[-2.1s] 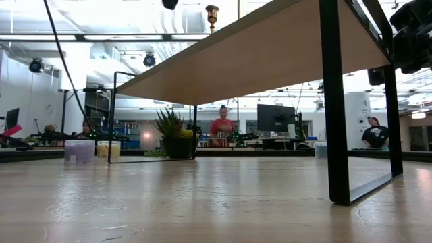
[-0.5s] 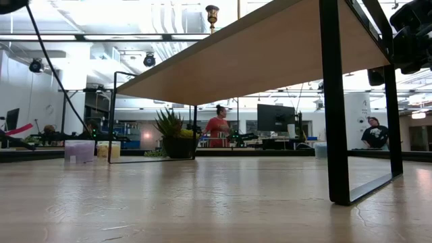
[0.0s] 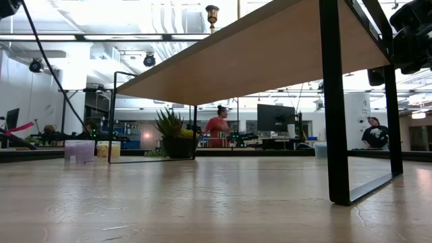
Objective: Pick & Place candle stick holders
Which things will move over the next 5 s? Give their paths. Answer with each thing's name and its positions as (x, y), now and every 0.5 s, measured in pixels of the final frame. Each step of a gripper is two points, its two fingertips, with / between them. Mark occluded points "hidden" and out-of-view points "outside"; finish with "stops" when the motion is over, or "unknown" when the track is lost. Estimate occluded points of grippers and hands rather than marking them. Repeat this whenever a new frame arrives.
thin gold candlestick holder: hidden hidden hidden hidden hidden hidden hidden (246, 6) (264, 3) (264, 3) hidden

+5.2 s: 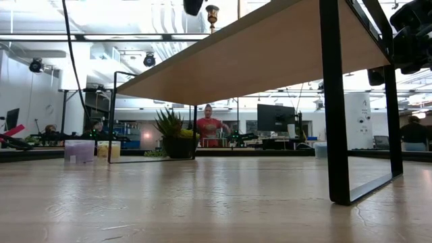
pink ribbed glass candle holder: hidden hidden hidden hidden hidden hidden hidden hidden hidden (3, 138) (7, 130)
robot's left gripper: outside (244, 22)/(245, 21) (233, 18)/(233, 17) outside outside outside outside outside outside outside (5, 123)/outside

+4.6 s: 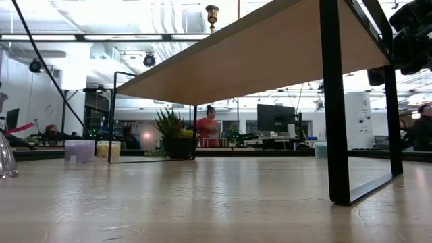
pink ribbed glass candle holder: (3, 138) (8, 128) (23, 102) (46, 66) (68, 30) (125, 10) (193, 7) (241, 7) (257, 9) (261, 12) (262, 13)
robot's left gripper: outside (8, 121)/outside (24, 100)/(11, 91) (38, 50)/(24, 37) (80, 15)/(74, 0) outside outside outside (251, 20)/(259, 9) stops

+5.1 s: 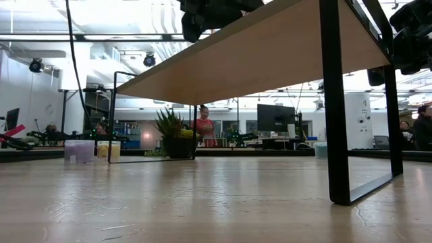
robot's left gripper: (252, 24)/(258, 12) (251, 24)/(258, 13) (261, 30)/(269, 18) (263, 24)/(271, 11) (261, 26)/(271, 11) (247, 16)/outside (222, 10)/outside outside outside outside outside
robot's right gripper: (347, 65)/(347, 65) (347, 65)/(347, 65) (347, 65)/(347, 65) (347, 65)/(347, 65) (347, 65)/(347, 65) (347, 64)/(347, 64) (347, 64)/(347, 65) (347, 64)/(347, 65) (343, 47)/(343, 47) outside (420, 13)/(420, 13)

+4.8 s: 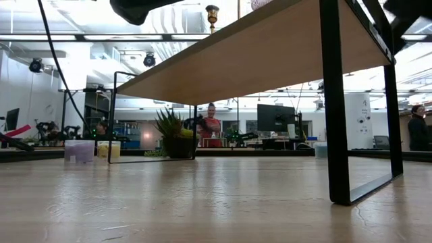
robot's left gripper: outside (181, 2)/outside (182, 2)/outside (182, 1)/outside (183, 0)/outside (183, 0)/outside (183, 0)/outside (182, 4)/outside (180, 7)/outside outside outside

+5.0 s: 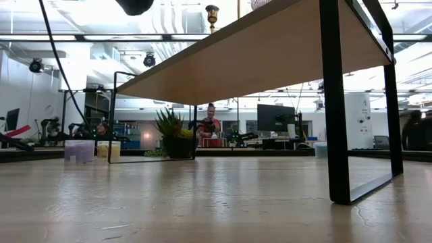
robot's left gripper: outside outside outside outside outside outside outside outside outside outside (213, 20)/(219, 11)

